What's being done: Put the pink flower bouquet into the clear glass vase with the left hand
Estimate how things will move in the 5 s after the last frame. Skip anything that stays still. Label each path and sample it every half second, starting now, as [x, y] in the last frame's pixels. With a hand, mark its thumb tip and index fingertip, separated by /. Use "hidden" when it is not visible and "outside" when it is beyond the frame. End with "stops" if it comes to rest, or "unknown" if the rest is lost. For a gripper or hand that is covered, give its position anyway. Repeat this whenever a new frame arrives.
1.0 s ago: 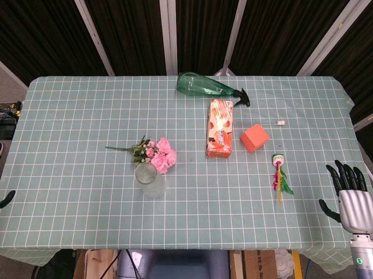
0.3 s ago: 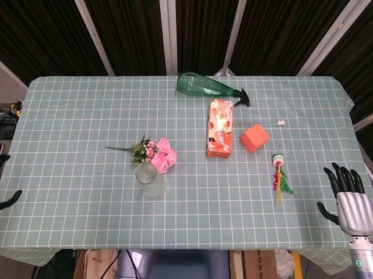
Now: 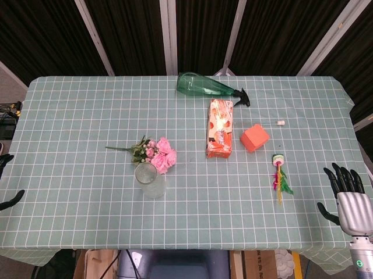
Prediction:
pink flower bouquet: [150, 153] [150, 153] [150, 153] [150, 153] [150, 153] [150, 153] [149, 154] [144, 146] [125, 126] [99, 117] [120, 142]
left robot hand: [23, 191]/[13, 156] [43, 173]/[41, 135] [86, 154]/[94, 119] [121, 165]/[133, 130] [142, 166]/[155, 134] [147, 164]/[160, 135] [148, 160]/[160, 140] [143, 154]/[152, 133] [119, 140]/[123, 113] [87, 137]/[92, 114] [119, 163]/[123, 140]

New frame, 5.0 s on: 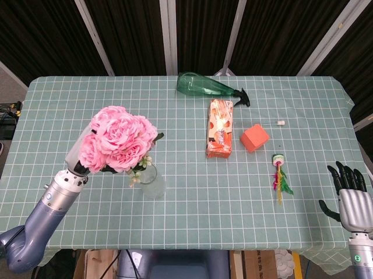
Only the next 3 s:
pink flower bouquet: [120, 142] [137, 149] [143, 157] [140, 162] [141, 169] stops
left robot hand: [119, 163]/[123, 140] [135, 169]/[140, 146] [141, 174]/[146, 154] [138, 180]/[145, 150] [133, 189]/[145, 140] [106, 185]/[118, 137] [65, 178]/[69, 134]

